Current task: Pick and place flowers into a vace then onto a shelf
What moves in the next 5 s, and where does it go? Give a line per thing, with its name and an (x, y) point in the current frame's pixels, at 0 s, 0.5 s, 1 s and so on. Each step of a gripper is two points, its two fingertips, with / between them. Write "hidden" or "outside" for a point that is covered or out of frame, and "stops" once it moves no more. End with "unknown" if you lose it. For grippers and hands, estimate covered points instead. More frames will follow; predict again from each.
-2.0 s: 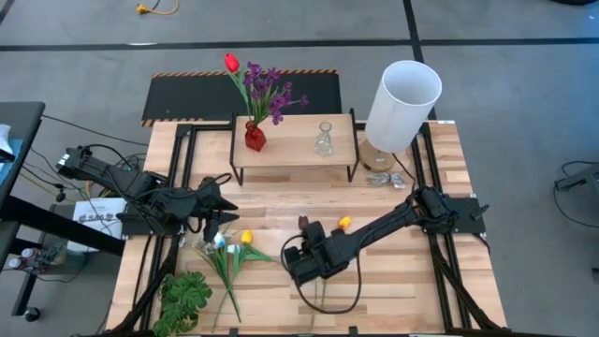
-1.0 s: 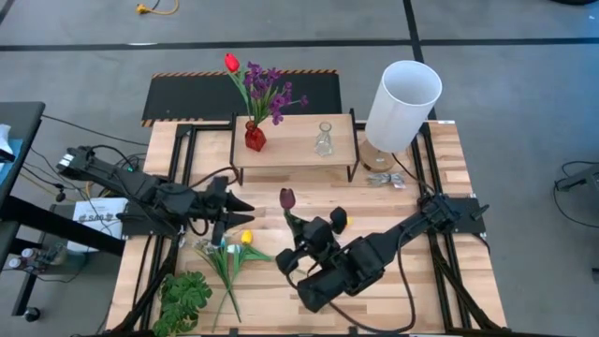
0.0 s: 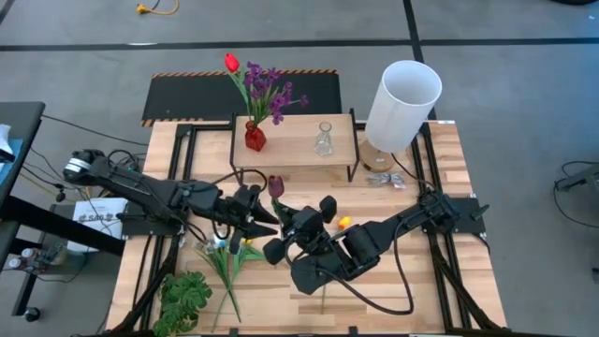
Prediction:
dark purple tulip: (280, 213) (279, 212) (279, 212) (279, 210) (281, 236) (271, 222) (252, 176) (232, 131) (206, 98) (206, 88) (213, 86)
robot's left gripper: (280, 223)/(278, 231) (285, 214)/(284, 221) (284, 218)/(284, 218) (284, 218)/(284, 218) (278, 240)/(278, 240) (303, 273)/(303, 273) (328, 224)/(328, 224) (263, 135)/(263, 135) (217, 102)/(217, 102) (216, 92)/(216, 92) (223, 91)/(223, 91)
robot's right gripper: (277, 204)/(277, 204) (277, 205)/(277, 205) (277, 204)/(277, 204) (275, 215)/(281, 210) (315, 272)/(320, 265) (352, 306)/(354, 300) (364, 324)/(364, 321) outside (359, 332)/(359, 332) (348, 323)/(348, 323) (347, 325)/(347, 325)

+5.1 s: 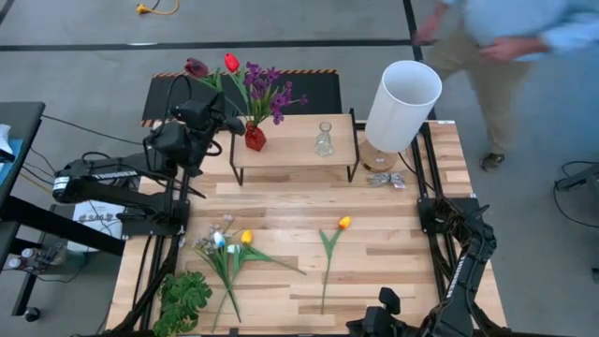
dark purple tulip: (214, 85) (224, 88) (227, 95) (228, 103) (222, 109) (216, 115) (212, 115) stops
robot's left gripper: (223, 90)/(223, 90) (230, 93)/(230, 93) (233, 98)/(234, 98) (229, 98)/(237, 101) (222, 109)/(234, 113) (213, 103)/(224, 107) (189, 83)/(203, 85) (162, 67)/(175, 69) (230, 141)/(225, 154) (254, 204)/(255, 217) (246, 218)/(250, 232)
robot's right gripper: (347, 325)/(347, 325) (345, 322)/(345, 322) (344, 322)/(344, 321) (343, 322)/(344, 322) (345, 327)/(346, 327) (347, 326)/(347, 326) (347, 326)/(347, 326) (346, 326)/(346, 325) (342, 317)/(342, 317) (340, 310)/(341, 310) (333, 273)/(333, 273)

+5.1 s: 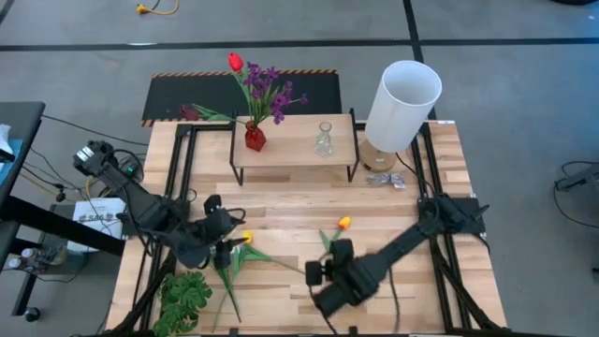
yellow-orange tulip: (331, 251) (331, 251) (331, 251) (327, 250) (323, 248) (315, 244) (301, 245) (301, 242) (285, 232) (271, 226) (267, 224)
robot's left gripper: (246, 223)/(249, 238) (241, 233)/(244, 247) (242, 233)/(244, 247) (241, 233)/(244, 248) (241, 233)/(244, 247) (243, 229)/(246, 242) (248, 266)/(243, 277) (271, 246)/(267, 254) (271, 242)/(267, 249) (273, 236)/(270, 244) (273, 234)/(272, 239)
robot's right gripper: (330, 265)/(330, 265) (329, 252)/(337, 251) (325, 258)/(334, 256) (325, 261)/(333, 260) (323, 259)/(324, 259) (316, 256)/(316, 256) (301, 268)/(301, 268) (301, 257)/(301, 257) (284, 246)/(284, 246) (269, 244)/(269, 244) (268, 244)/(268, 244)

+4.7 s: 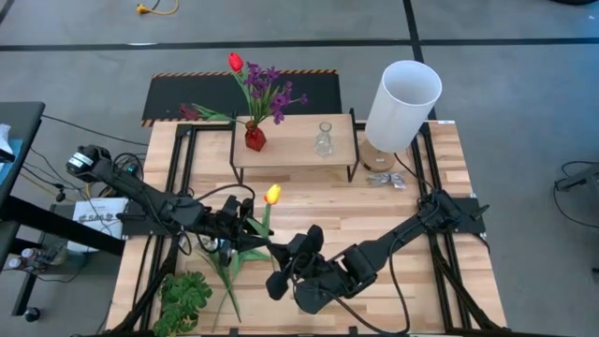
yellow-orange tulip: (267, 225) (267, 223) (273, 218) (276, 211) (276, 206) (275, 204) (270, 196) (256, 177) (241, 154) (228, 108) (221, 80)
robot's left gripper: (274, 234)/(271, 242) (273, 235)/(272, 237) (274, 228)/(273, 231) (274, 218)/(273, 225) (274, 211)/(274, 218) (274, 213)/(274, 218) (274, 216)/(274, 216) (271, 210)/(271, 210) (246, 167)/(246, 167) (234, 119)/(234, 119) (229, 92)/(229, 92)
robot's right gripper: (268, 244)/(268, 244) (268, 244)/(268, 244) (272, 235)/(272, 235) (273, 231)/(273, 231) (272, 224)/(272, 224) (272, 223)/(272, 223) (270, 225)/(273, 223) (291, 274)/(296, 268) (339, 272)/(344, 266) (341, 272)/(345, 266) (337, 280)/(339, 277)

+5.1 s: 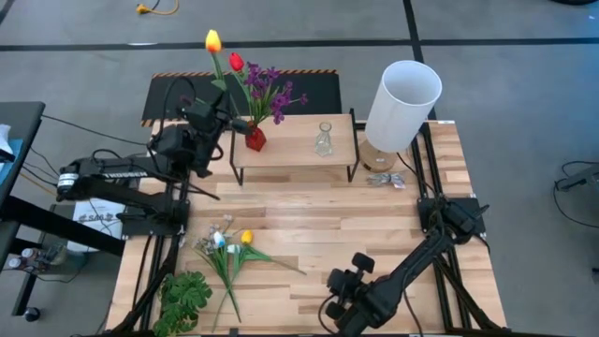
yellow-orange tulip: (220, 75) (227, 74) (240, 80) (236, 83) (236, 85) (240, 95) (227, 102) (222, 104) (220, 105) stops
robot's left gripper: (228, 88)/(228, 88) (234, 84)/(234, 84) (243, 91)/(243, 91) (237, 95)/(237, 95) (238, 96)/(239, 96) (236, 98)/(241, 99) (225, 101)/(238, 102) (222, 113)/(236, 114) (220, 120)/(234, 123) (225, 132)/(239, 138) (233, 161)/(245, 169)
robot's right gripper: (336, 279)/(337, 278) (335, 278)/(335, 277) (335, 278)/(335, 278) (336, 276)/(336, 276) (337, 277)/(337, 277) (336, 278)/(336, 278) (336, 278)/(336, 278) (333, 282)/(333, 282) (335, 288)/(335, 288) (335, 291)/(335, 291) (337, 293)/(337, 293)

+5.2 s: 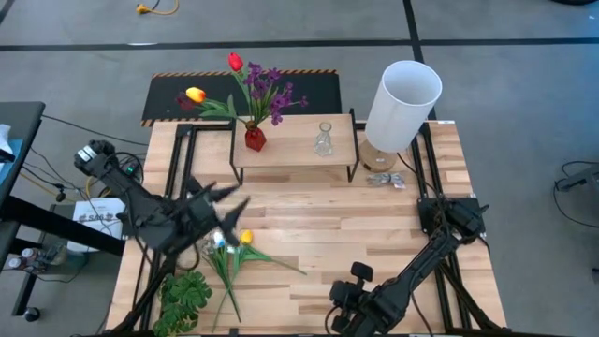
yellow tulip: (235, 270) (235, 270) (235, 270) (235, 270) (235, 270) (235, 270) (235, 270) (236, 270) (243, 276) (251, 284) (256, 271)
pale blue tulip: (258, 256) (258, 256) (258, 256) (258, 256) (258, 256) (258, 256) (258, 256) (255, 256) (236, 253) (213, 249) (212, 247)
robot's left gripper: (241, 184)/(250, 195) (256, 251)/(256, 264) (219, 242)/(223, 252) (218, 233)/(220, 244) (216, 238)/(217, 249) (227, 253)/(231, 263) (233, 259)/(239, 268) (236, 262)/(242, 270) (237, 264)/(241, 271) (231, 274)/(232, 275) (250, 262)/(251, 262)
robot's right gripper: (336, 292)/(336, 292) (320, 286)/(320, 286) (280, 285)/(280, 285) (260, 260)/(260, 260) (260, 265)/(262, 263) (271, 271)/(275, 266) (279, 275)/(284, 269) (279, 274)/(284, 268) (279, 272)/(283, 267) (279, 271)/(283, 265) (289, 268)/(292, 262)

